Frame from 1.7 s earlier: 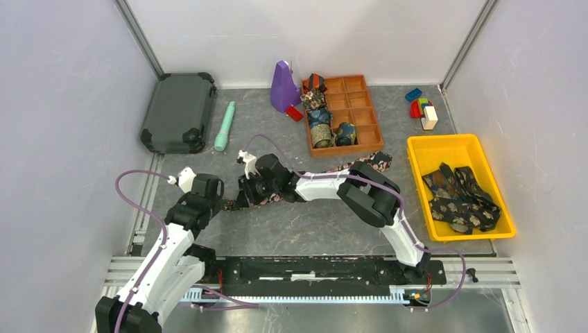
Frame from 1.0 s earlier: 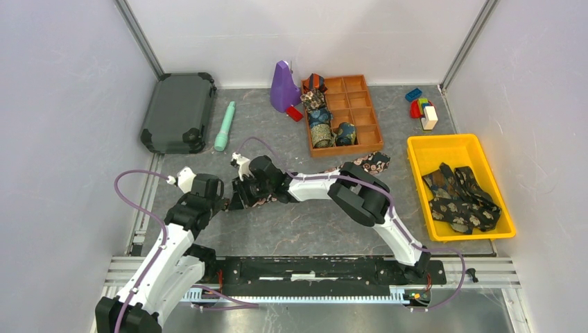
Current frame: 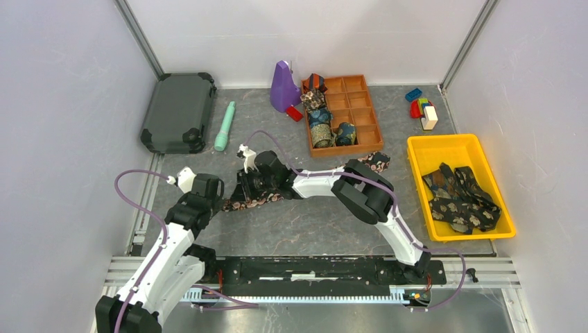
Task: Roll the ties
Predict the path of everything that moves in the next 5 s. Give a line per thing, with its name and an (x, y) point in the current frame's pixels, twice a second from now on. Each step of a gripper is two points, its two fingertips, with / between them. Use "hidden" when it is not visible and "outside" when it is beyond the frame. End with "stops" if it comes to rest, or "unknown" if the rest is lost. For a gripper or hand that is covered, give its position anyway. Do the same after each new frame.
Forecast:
robot's left gripper: (216, 202)/(216, 202) (215, 201)/(215, 201) (218, 201)/(218, 201) (223, 199)/(223, 199) (230, 200)/(230, 200) (234, 200)/(234, 200) (242, 198)/(242, 198) (243, 201)/(251, 198) (235, 200)/(252, 194) (219, 202)/(241, 192) (214, 208)/(235, 197)
robot's right gripper: (231, 199)/(233, 199) (231, 202)/(232, 202) (228, 203)/(229, 202) (228, 204)/(229, 204) (234, 205)/(236, 204) (246, 196)/(248, 196) (280, 192)/(281, 192) (280, 192)/(282, 191) (271, 186)/(273, 185) (250, 193)/(256, 190) (247, 200)/(252, 198)

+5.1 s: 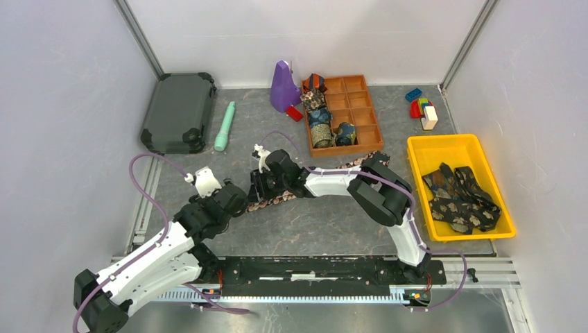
robot's left gripper: (214, 208)/(235, 197) (215, 210)/(236, 199) (220, 212)/(234, 203) (226, 213)/(237, 206) (228, 213)/(238, 206) (229, 212)/(238, 206) (229, 212)/(237, 206) (225, 214)/(239, 205) (225, 209)/(238, 200) (231, 210)/(240, 203) (233, 211)/(239, 206)

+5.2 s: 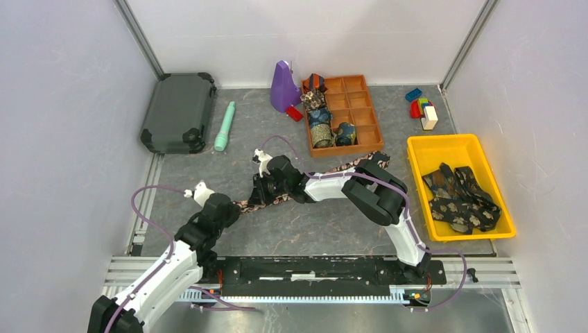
robot's left gripper: (237, 208)/(237, 208) (237, 204)/(237, 204) (237, 201)/(237, 201) (234, 198)/(234, 198) (232, 197)/(232, 197) (228, 197)/(228, 197) (228, 195)/(228, 195) (227, 195)/(227, 195) (230, 197)/(230, 197) (237, 193)/(237, 193) (248, 192)/(248, 192)
robot's right gripper: (250, 202)/(250, 202) (246, 198)/(249, 196) (248, 196)/(249, 196) (245, 201)/(246, 201) (240, 201)/(241, 200) (243, 204)/(245, 203) (238, 202)/(240, 201) (232, 200)/(234, 200) (250, 195)/(252, 195) (268, 191)/(270, 190) (286, 187)/(288, 187)

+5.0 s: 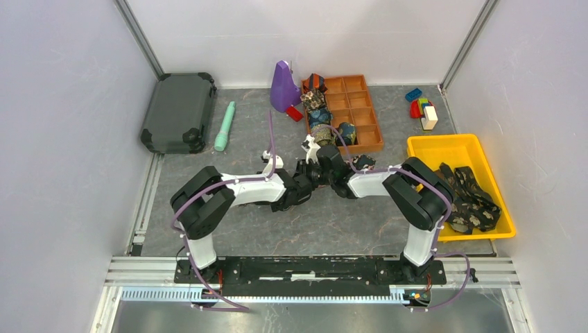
dark floral tie: (311, 183) (312, 183) (312, 183) (312, 183) (308, 183) (302, 185) (300, 185) (300, 185) (298, 185) (297, 186) (304, 187)
robot's left gripper: (249, 192)/(249, 192) (256, 194)/(258, 195) (255, 195)/(264, 196) (256, 194)/(272, 195) (233, 199)/(250, 196) (234, 201)/(250, 196) (233, 198)/(251, 191) (236, 196)/(252, 189) (234, 198)/(250, 190) (231, 198)/(247, 190) (235, 200)/(252, 193)
robot's right gripper: (286, 187)/(288, 187) (290, 187)/(292, 186) (290, 186)/(292, 185) (281, 181)/(284, 181) (264, 190)/(269, 188) (259, 192)/(263, 190) (257, 192)/(261, 191) (257, 193)/(260, 192) (253, 193)/(255, 192) (250, 197)/(253, 196) (265, 197)/(267, 196)

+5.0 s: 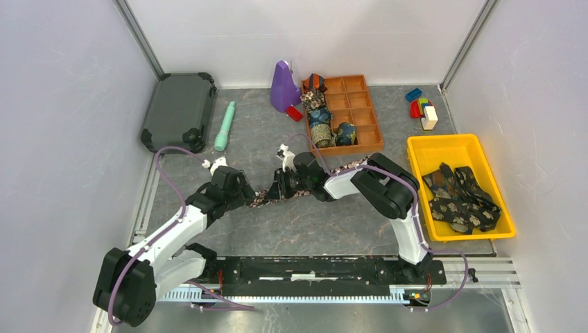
robot's left gripper: (236, 201)/(253, 193) (241, 200)/(258, 194) (241, 202)/(258, 196) (241, 200)/(258, 194) (242, 199)/(259, 193) (242, 199)/(258, 192) (245, 195)/(261, 189) (249, 195)/(263, 190) (251, 195)/(260, 191) stops
robot's right gripper: (266, 197)/(268, 196) (269, 195)/(273, 194) (268, 193)/(274, 191) (263, 186)/(269, 184) (264, 188)/(270, 186) (267, 189)/(272, 187) (267, 189)/(271, 187) (267, 189)/(270, 188) (267, 189)/(270, 188) (266, 189)/(269, 188) (270, 188)/(276, 186)

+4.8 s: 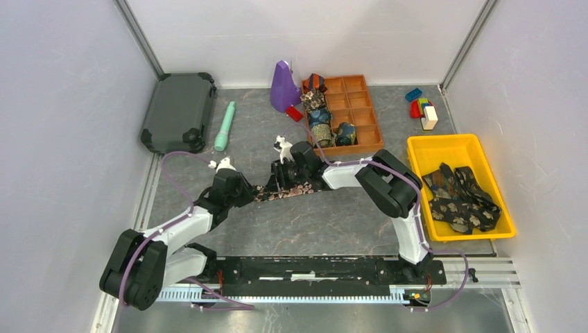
dark floral tie: (302, 187) (313, 186) (317, 186) (319, 187) (315, 187) (313, 187) (315, 188) (316, 188) stops
robot's left gripper: (254, 193)/(257, 191) (254, 194)/(257, 192) (256, 195)/(259, 194) (257, 194)/(261, 193) (256, 193)/(259, 193) (253, 191)/(257, 191) (251, 192)/(254, 192) (258, 193)/(261, 193) (266, 195)/(269, 196) (266, 194)/(274, 198) (269, 193)/(283, 198)
robot's right gripper: (266, 189)/(271, 187) (279, 191)/(284, 189) (284, 194)/(288, 193) (270, 194)/(271, 193) (266, 195)/(267, 195) (280, 192)/(280, 192) (303, 184)/(307, 183) (317, 180)/(325, 178) (320, 182)/(328, 179) (320, 182)/(329, 180) (317, 174)/(326, 172)

